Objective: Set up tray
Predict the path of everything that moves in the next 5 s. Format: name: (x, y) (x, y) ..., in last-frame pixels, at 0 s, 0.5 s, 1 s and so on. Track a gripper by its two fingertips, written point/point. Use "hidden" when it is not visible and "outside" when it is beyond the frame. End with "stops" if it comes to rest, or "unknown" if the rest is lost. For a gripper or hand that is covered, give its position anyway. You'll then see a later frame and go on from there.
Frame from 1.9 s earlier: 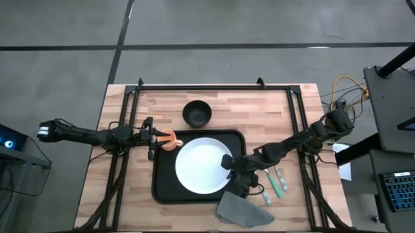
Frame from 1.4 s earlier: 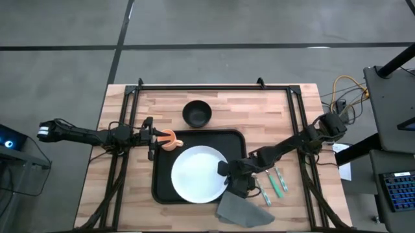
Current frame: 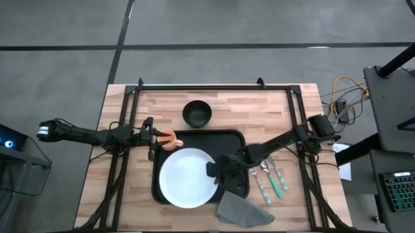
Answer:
white plate: (189, 178) (186, 179) (184, 182) (181, 178) (180, 175) (180, 171) stops
robot's right gripper: (214, 184)/(214, 184) (212, 185)/(212, 185) (209, 186)/(209, 186) (206, 184)/(206, 184) (203, 180)/(203, 180) (203, 177)/(203, 177) (203, 177)/(203, 177) (203, 176)/(202, 176) (206, 177)/(201, 174) (208, 175)/(203, 172) (208, 157)/(204, 153)

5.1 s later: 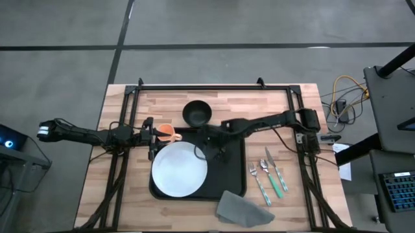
robot's right gripper: (208, 152)/(204, 148) (208, 140)/(205, 136) (205, 130)/(202, 125) (203, 125)/(201, 121) (203, 128)/(200, 123) (204, 129)/(201, 124) (203, 130)/(201, 126) (202, 126)/(200, 121) stops

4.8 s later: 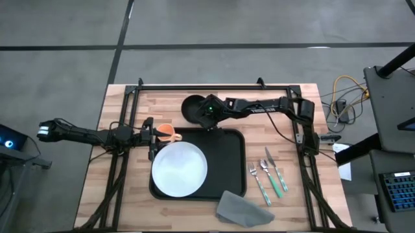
black bowl: (196, 109) (198, 120) (195, 142) (191, 153) (187, 158) (185, 160) (182, 163) (180, 165) stops
robot's left gripper: (171, 137)/(171, 141) (171, 137)/(171, 141) (171, 137)/(171, 141) (171, 137)/(171, 141) (171, 137)/(171, 141) (171, 137)/(171, 141) (171, 137)/(172, 141) (171, 137)/(172, 141) (171, 137)/(172, 141) (171, 137)/(172, 141) (171, 149)/(170, 153)
robot's right gripper: (199, 124)/(199, 124) (204, 135)/(204, 135) (203, 156)/(203, 156) (204, 170)/(204, 170) (200, 170)/(200, 170) (195, 171)/(195, 171) (192, 174)/(192, 174) (192, 176)/(192, 176) (192, 176)/(192, 176) (193, 177)/(189, 175) (193, 177)/(186, 172)

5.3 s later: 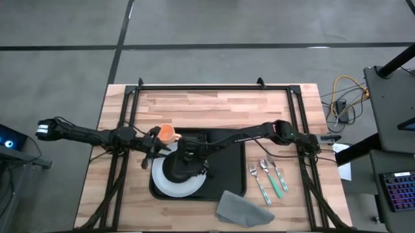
robot's left gripper: (170, 151)/(169, 155) (166, 162)/(164, 165) stops
robot's right gripper: (193, 175)/(186, 171) (197, 177)/(191, 173) (201, 173)/(194, 168) (206, 160)/(200, 154) (212, 156)/(207, 149) (217, 158)/(215, 151) (238, 154)/(236, 147) (248, 149)/(246, 142) (252, 170)/(249, 164) (257, 184)/(254, 179) (256, 190)/(254, 183)

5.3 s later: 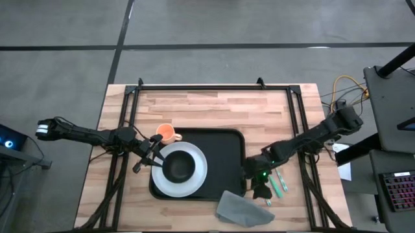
gray cloth napkin: (242, 211) (242, 211) (240, 210) (235, 206) (229, 202) (224, 195) (221, 186) (223, 180) (225, 178) (225, 176) (225, 168)
robot's right gripper: (253, 199)/(251, 191) (248, 205)/(247, 197) (248, 209)/(248, 201) (250, 209)/(250, 205) (245, 212)/(245, 212) (231, 197)/(231, 197) (221, 179)/(221, 179) (224, 165)/(224, 165) (228, 170)/(228, 170) (233, 171)/(233, 171) (235, 146)/(235, 146)

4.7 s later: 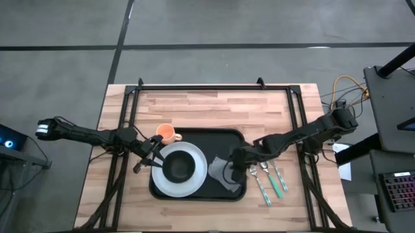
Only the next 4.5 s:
gray cloth napkin: (225, 173) (226, 164) (227, 155) (229, 153) (230, 152) (228, 156) (227, 159) (226, 160) (228, 159) (230, 161)
robot's right gripper: (230, 168)/(230, 168) (236, 136)/(236, 136) (228, 154)/(228, 154) (235, 150)/(235, 150) (227, 150)/(227, 150) (229, 158)/(229, 158) (225, 160)/(225, 160) (229, 161)/(229, 161) (228, 159)/(228, 159) (231, 155)/(231, 155)

